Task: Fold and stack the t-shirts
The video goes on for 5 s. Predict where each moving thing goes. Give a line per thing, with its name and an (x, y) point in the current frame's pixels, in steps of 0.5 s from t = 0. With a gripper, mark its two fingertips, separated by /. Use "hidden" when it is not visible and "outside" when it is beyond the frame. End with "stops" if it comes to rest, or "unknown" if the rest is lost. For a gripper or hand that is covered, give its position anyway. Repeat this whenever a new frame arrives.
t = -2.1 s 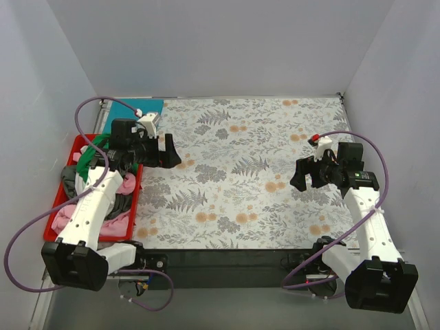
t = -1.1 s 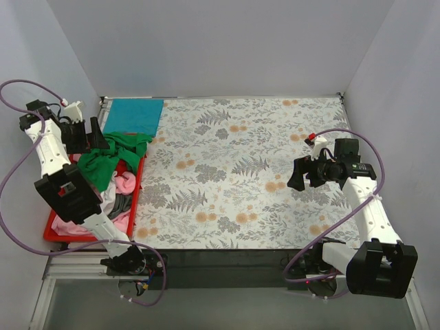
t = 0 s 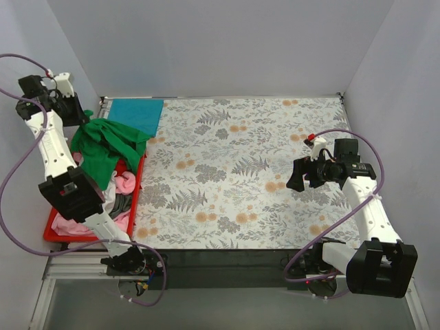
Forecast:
green t-shirt: (107, 146) (110, 106) (216, 120) (277, 175) (277, 176) (277, 176) (271, 179) (243, 183) stops
robot's left gripper: (86, 121)/(88, 120) (96, 56)/(99, 56) (204, 50)/(206, 52) (185, 147)/(199, 150) (210, 167)/(224, 171) (222, 161)/(231, 163) (203, 172)/(204, 172) (184, 144)/(194, 147) (190, 142)/(201, 145) (191, 140)/(203, 145) (202, 143)/(206, 145)
robot's right gripper: (287, 184)/(304, 178) (287, 184)/(304, 177) (287, 184)/(304, 177) (301, 184)/(319, 174) (316, 191)/(333, 184) (316, 193)/(327, 187) (303, 215)/(309, 208) (304, 161)/(312, 155) (285, 151)/(295, 145) (269, 147)/(280, 140) (274, 145)/(274, 145)

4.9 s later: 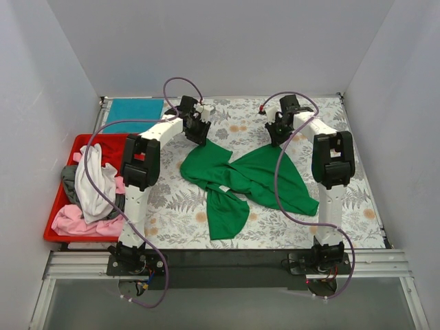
green t-shirt: (243, 183) (249, 164) (248, 188) (243, 201) (243, 201) (243, 201) (243, 201) (243, 201) (242, 201) (241, 200) (247, 215)
robot's left gripper: (202, 143)/(206, 145) (205, 101)/(206, 101) (212, 217)/(210, 221) (193, 157)/(199, 161) (188, 153)/(195, 156) (189, 153)/(191, 154) (205, 144)/(208, 147) (185, 153)/(193, 159) (189, 157)/(194, 161) (185, 140)/(186, 140) (203, 199)/(205, 215)
robot's right gripper: (274, 146)/(274, 146) (298, 141)/(298, 141) (308, 135)/(308, 135) (306, 139)/(306, 139) (305, 142)/(305, 142) (305, 142)/(305, 142) (305, 144)/(305, 144) (304, 144)/(304, 144) (304, 144)/(304, 144) (304, 145)/(304, 145) (306, 151)/(306, 151)

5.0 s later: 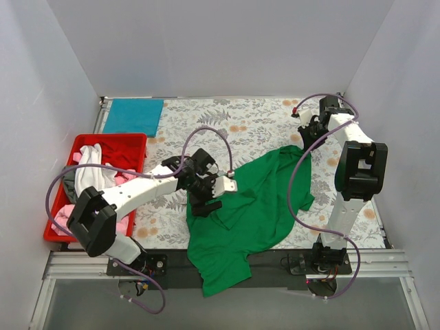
green t-shirt: (247, 215) (247, 215) (247, 215) (247, 215) (247, 216) (247, 216) (247, 216) (247, 216) (246, 194) (246, 155) (247, 119)
robot's left gripper: (206, 199)/(207, 215) (210, 198)/(216, 207) (216, 208)/(223, 212) (216, 212)/(222, 215) (217, 213)/(218, 213) (198, 194)/(199, 195) (196, 187)/(197, 187) (196, 185)/(197, 185) (194, 180)/(195, 180) (169, 96)/(170, 96) (113, 50)/(116, 51)
robot's right gripper: (306, 150)/(306, 150) (306, 151)/(306, 151) (306, 151)/(306, 151) (306, 151)/(306, 151) (305, 154)/(305, 154) (310, 164)/(313, 161) (309, 159)/(318, 152) (307, 160)/(311, 156) (310, 162)/(310, 162) (329, 96)/(329, 96) (389, 54)/(389, 54)

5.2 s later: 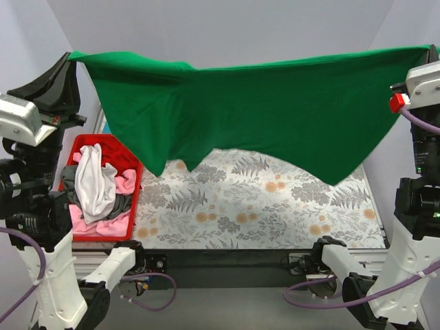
green t-shirt: (247, 107) (255, 81) (263, 55) (256, 70) (244, 95) (242, 117) (242, 132) (241, 139) (239, 146) (234, 154) (234, 154)
robot's left gripper: (68, 48)/(71, 49) (122, 33)/(125, 34) (146, 3)/(147, 4) (157, 56)/(159, 57) (161, 76)/(163, 77) (156, 123)/(157, 125) (160, 176)/(164, 187) (182, 165)/(186, 169) (180, 189)/(183, 193) (179, 182)/(183, 188) (186, 174)/(191, 178)
robot's right gripper: (431, 42)/(431, 42) (378, 37)/(378, 37) outside (338, 52)/(338, 52) (330, 71)/(330, 71) (340, 114)/(340, 114) (325, 164)/(333, 146) (303, 160)/(306, 154) (306, 182)/(310, 176) (316, 171)/(321, 163) (301, 180)/(305, 174)

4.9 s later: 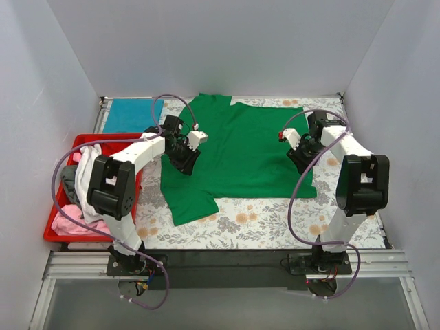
green t-shirt: (234, 154) (234, 155) (234, 155) (238, 167) (238, 169) stops
robot's left gripper: (187, 170)/(192, 174) (182, 184)/(187, 189) (185, 204)/(188, 210) (183, 232)/(184, 239) (188, 182)/(192, 187) (176, 201)/(181, 206) (191, 152)/(199, 157) (188, 111)/(201, 113) (185, 108)/(199, 110) (184, 107)/(199, 108) (189, 108)/(200, 108)
robot's right gripper: (300, 173)/(304, 167) (305, 189)/(309, 182) (303, 175)/(307, 170) (314, 199)/(318, 193) (311, 175)/(315, 170) (311, 188)/(314, 183) (316, 143)/(323, 136) (306, 128)/(316, 124) (297, 123)/(307, 120) (299, 121)/(300, 120) (299, 121)/(299, 121)

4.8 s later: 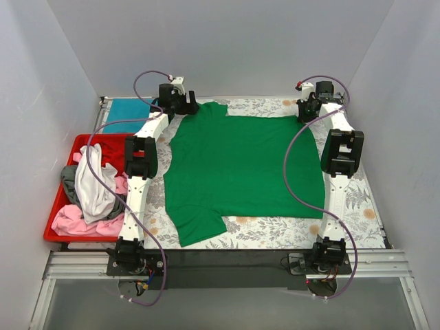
green t-shirt: (241, 170) (241, 170) (242, 169) (243, 168) (244, 170) (245, 177) (245, 180) stops
robot's left gripper: (185, 107)/(199, 108) (194, 109)/(201, 109) (197, 105)/(198, 105) (192, 101)/(193, 101) (191, 110)/(192, 110) (189, 125)/(189, 126) (188, 144)/(188, 144) (188, 152)/(189, 152) (182, 135)/(189, 139) (184, 139)/(192, 142) (186, 142)/(191, 145)
robot's right gripper: (299, 121)/(299, 121) (299, 120)/(299, 120) (300, 120)/(300, 120) (307, 114)/(307, 114) (308, 118)/(308, 118) (307, 128)/(307, 128) (308, 137)/(308, 137) (309, 147)/(310, 146) (313, 137)/(320, 130) (306, 144)/(312, 139) (309, 149)/(314, 145)

